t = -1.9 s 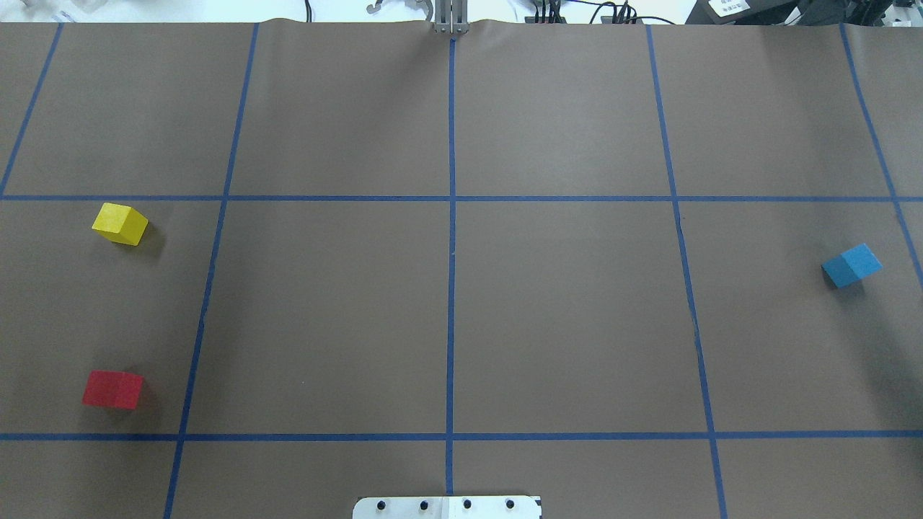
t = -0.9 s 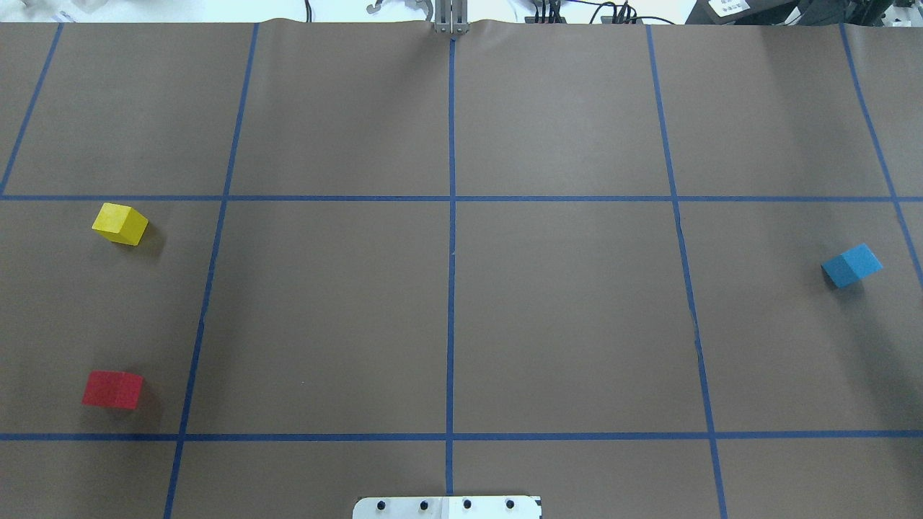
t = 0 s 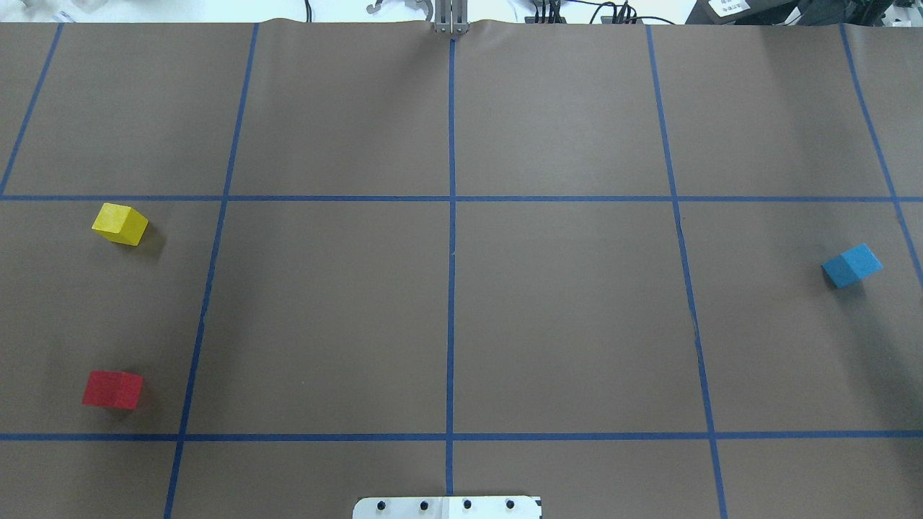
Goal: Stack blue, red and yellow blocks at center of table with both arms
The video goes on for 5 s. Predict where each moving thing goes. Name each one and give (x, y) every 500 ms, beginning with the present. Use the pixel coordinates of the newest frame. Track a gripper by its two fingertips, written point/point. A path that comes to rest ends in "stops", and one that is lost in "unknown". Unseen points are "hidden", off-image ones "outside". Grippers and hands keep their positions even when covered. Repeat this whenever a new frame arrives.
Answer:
blue block: (851, 265) (851, 265) (851, 265) (851, 265) (851, 265) (850, 265) (846, 263) (770, 235) (642, 225) (517, 238) (489, 244)
robot's left gripper: outside outside outside outside outside outside outside outside outside/(6, 247) stops
robot's right gripper: outside outside (873, 251)/outside (850, 262)/(896, 249) (846, 269)/(889, 250) (843, 277)/(883, 258) (841, 272)/(865, 261) (778, 236)/(804, 229) (623, 227)/(652, 227) (490, 237)/(520, 241) (451, 244)/(481, 249)

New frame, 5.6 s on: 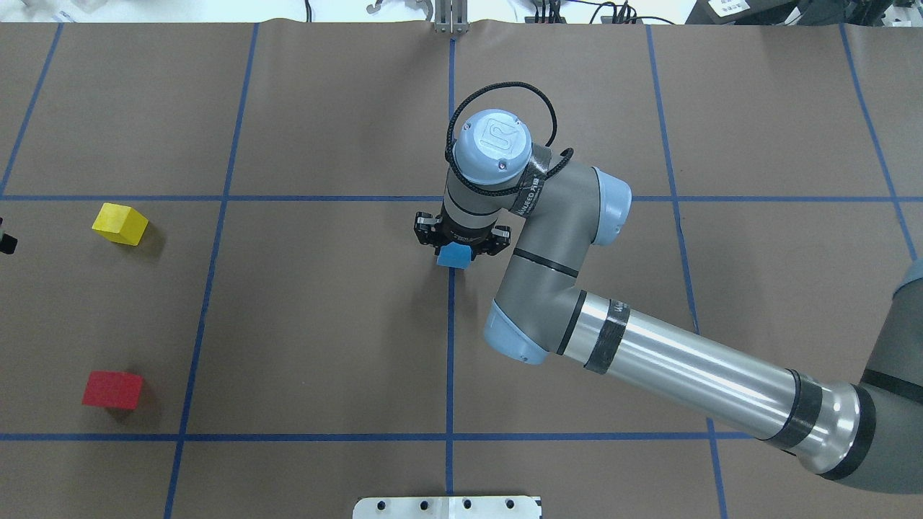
robot's left gripper: outside/(11, 248) outside/(11, 248) outside/(11, 248) outside/(11, 248) outside/(11, 248) outside/(30, 248) (12, 321)/(79, 316) (41, 374)/(105, 376) (61, 381)/(121, 386) (68, 387)/(126, 394) (83, 389)/(138, 396)
robot's right gripper: (441, 251)/(471, 255) (441, 256)/(471, 259) (441, 259)/(471, 261) (441, 261)/(471, 263) (441, 262)/(476, 264) (429, 257)/(481, 258) (450, 237)/(506, 241) (489, 241)/(545, 245) (501, 243)/(556, 247) stops

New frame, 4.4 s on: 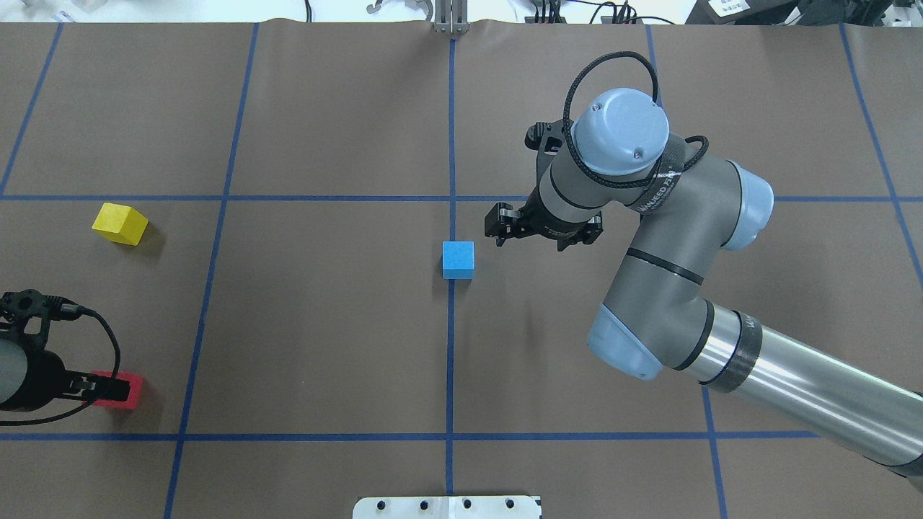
red block: (113, 389) (113, 389) (114, 390) (124, 398) (188, 365) (339, 300) (433, 253) (448, 244) (454, 241) stops
robot's left gripper: (67, 386)/(125, 393) (79, 389)/(135, 395) (94, 389)/(144, 395) (113, 399)/(144, 403) (190, 362)/(221, 363) (335, 295)/(370, 294) (428, 249)/(462, 250) (431, 245)/(464, 247) (439, 242)/(471, 244) (438, 246)/(470, 246) (443, 249)/(475, 250)
robot's right gripper: (502, 241)/(557, 245) (503, 241)/(558, 245) (510, 242)/(565, 246) (515, 238)/(571, 243) (583, 235)/(639, 237) (674, 220)/(730, 219) (719, 221)/(775, 219) stops

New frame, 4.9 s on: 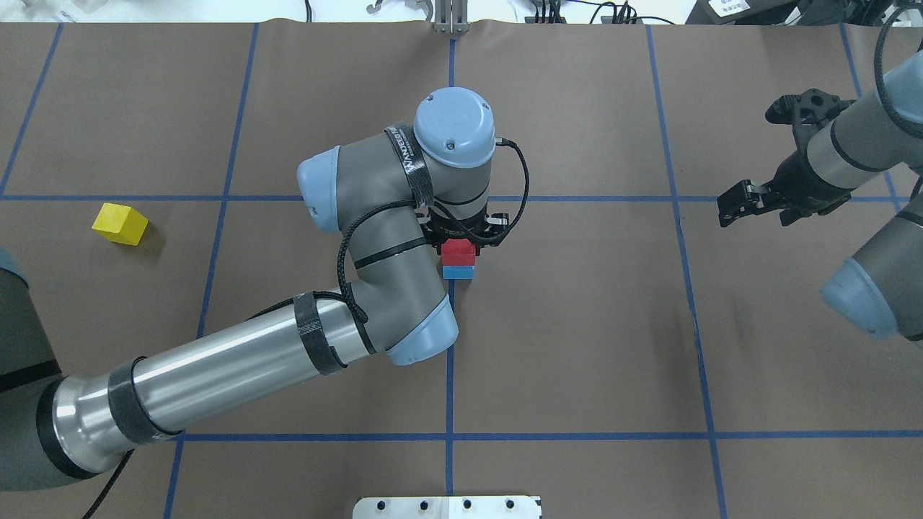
robot's left gripper: (443, 249)/(475, 250) (443, 249)/(475, 250) (443, 249)/(475, 250) (442, 249)/(474, 251) (442, 250)/(475, 252) (432, 248)/(487, 250) (409, 239)/(468, 242) (244, 216)/(301, 229) (100, 184)/(146, 205) (83, 193)/(127, 214) (84, 200)/(130, 216)

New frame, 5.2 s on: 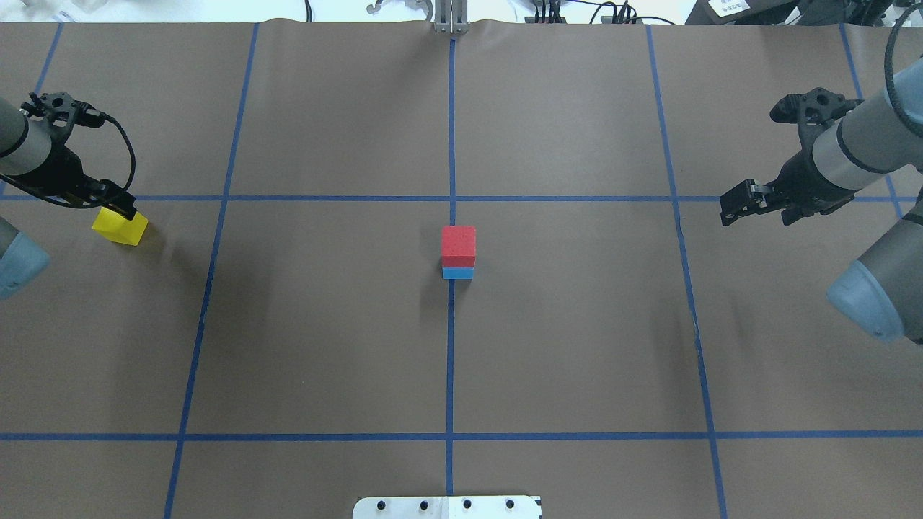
yellow block: (120, 223) (120, 223) (131, 221) (143, 218) (183, 220) (306, 232) (429, 245) (462, 242) (463, 237) stops
robot's left gripper: (84, 203)/(132, 215) (91, 209)/(139, 219) (104, 221)/(151, 232) (117, 222)/(151, 231) (165, 203)/(193, 206) (308, 219)/(340, 216) (417, 249)/(452, 246) (449, 241)/(483, 239) (445, 238)/(479, 236) stops
robot's right gripper: (725, 220)/(781, 219) (725, 220)/(781, 219) (725, 220)/(781, 219) (725, 220)/(782, 219) (728, 219)/(785, 218) (775, 214)/(832, 211) (831, 215)/(887, 211) stops

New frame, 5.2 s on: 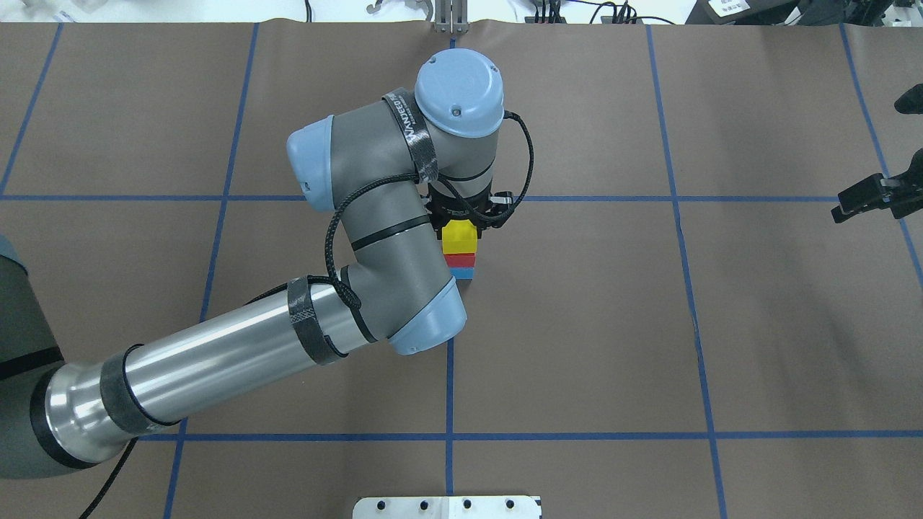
robot's left gripper: (443, 233)/(476, 233) (443, 234)/(476, 233) (443, 234)/(477, 234) (443, 235)/(477, 234) (431, 233)/(488, 232) (377, 237)/(440, 238) (147, 227)/(211, 241) outside/(17, 196) outside outside outside
robot's right gripper: (837, 217)/(893, 213) (838, 217)/(893, 213) (837, 217)/(893, 213) (836, 215)/(891, 211) (835, 214)/(890, 210) (840, 213)/(896, 209) (887, 199)/outside outside outside stops

